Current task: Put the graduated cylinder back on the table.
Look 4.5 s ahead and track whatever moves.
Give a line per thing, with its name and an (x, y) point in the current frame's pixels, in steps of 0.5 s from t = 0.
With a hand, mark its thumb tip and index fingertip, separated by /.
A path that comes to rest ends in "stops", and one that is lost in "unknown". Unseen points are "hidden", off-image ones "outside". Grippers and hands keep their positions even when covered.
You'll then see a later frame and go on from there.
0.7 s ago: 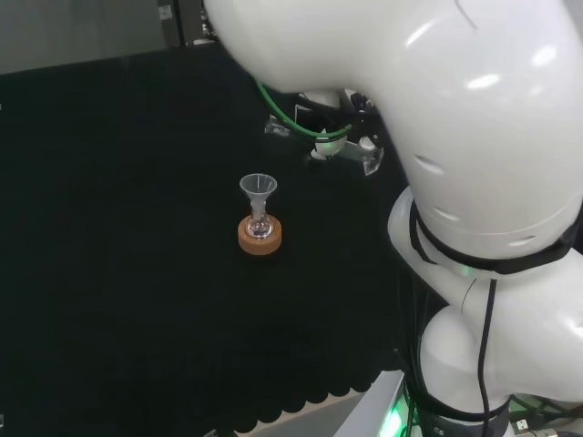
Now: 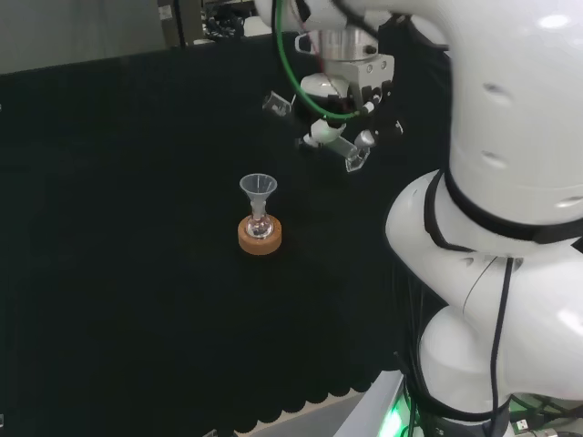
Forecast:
clear glass graduated cylinder: (316, 131) (300, 118) (290, 114) (282, 116) (275, 117) stops
robot hand: (299, 144)/(297, 119) (283, 126)/(284, 107) (273, 119)/(275, 103) (266, 119)/(269, 105) (259, 119)/(262, 107) (258, 121)/(261, 110) (257, 124)/(261, 112) (261, 125)/(259, 110) (267, 123)/(267, 98) (278, 111)/(273, 84)

